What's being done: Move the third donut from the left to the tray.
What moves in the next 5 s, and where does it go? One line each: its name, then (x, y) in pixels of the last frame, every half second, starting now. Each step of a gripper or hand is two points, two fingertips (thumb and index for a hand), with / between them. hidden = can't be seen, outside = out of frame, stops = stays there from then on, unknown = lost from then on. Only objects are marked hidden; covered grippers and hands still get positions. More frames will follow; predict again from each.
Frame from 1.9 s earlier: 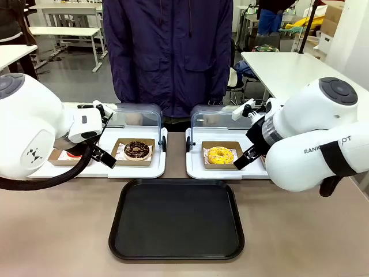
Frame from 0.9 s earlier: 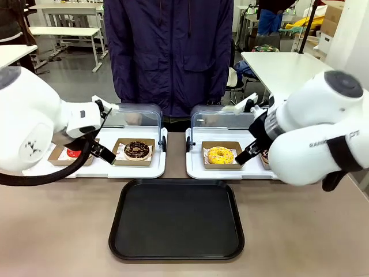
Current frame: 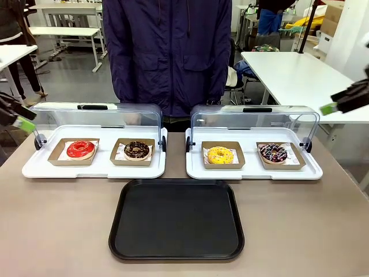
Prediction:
robot's left gripper: (35, 131)/(37, 119) outside outside outside stops
robot's right gripper: (333, 100)/(323, 110) (364, 103)/(364, 113) outside outside stops

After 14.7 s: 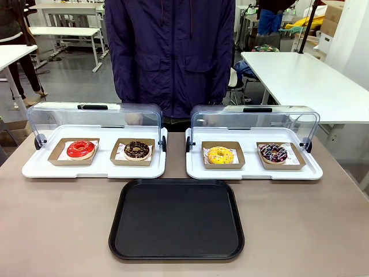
hand on the left: (141, 123)/(135, 129) (141, 123)/(135, 129) (141, 123)/(135, 129) (140, 123)/(135, 129) (140, 123)/(135, 129) (140, 123)/(135, 129) (140, 123)/(134, 129) (136, 123)/(131, 129) (127, 123)/(122, 128) (118, 123)/(112, 128) (127, 123)/(122, 128)
hand on the right: (206, 123)/(210, 129) (206, 123)/(210, 129) (206, 123)/(210, 129) (206, 123)/(210, 129) (206, 123)/(210, 129) (211, 115)/(215, 121) (218, 98)/(221, 110) (219, 88)/(221, 105) (218, 92)/(221, 108) (216, 96)/(220, 110) (214, 96)/(220, 110)

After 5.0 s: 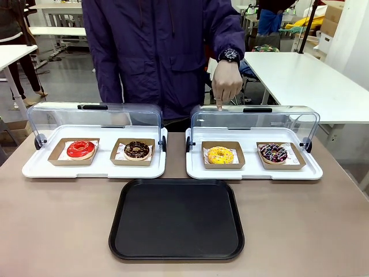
hand on the left: (127, 123)/(122, 128) (136, 123)/(130, 129) (139, 123)/(133, 129) stops
robot's right gripper: outside (350, 89)/(350, 98) (294, 100)/(295, 113) (263, 126)/(266, 143) (264, 126)/(266, 143) (248, 137)/(249, 156) (242, 148)/(245, 166) (239, 150)/(242, 167) (238, 154)/(242, 171) (238, 156)/(242, 173) (237, 157)/(241, 174)

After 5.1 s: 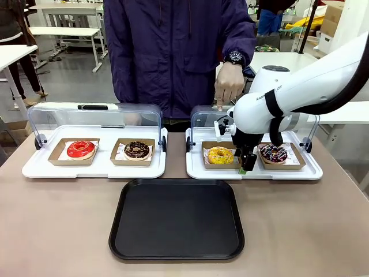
yellow donut in paper box: (222, 155) (222, 154) (223, 153) (223, 153) (221, 152) (220, 147) (219, 138) (218, 139) (213, 154) (200, 171) (190, 180)
hand on the right: (217, 97)/(220, 110) (217, 97)/(220, 110) (216, 97)/(220, 110) (209, 90)/(210, 102) (202, 96)/(202, 104) (206, 120)/(210, 126) stops
robot's right gripper: (237, 157)/(241, 174) (238, 167)/(239, 170) (238, 168)/(239, 169) (238, 167)/(238, 168) (238, 167)/(238, 167) (238, 162)/(238, 162) (236, 149)/(237, 149) (237, 153)/(237, 154) (236, 170)/(236, 171) (221, 190)/(221, 190) (208, 203)/(208, 203)

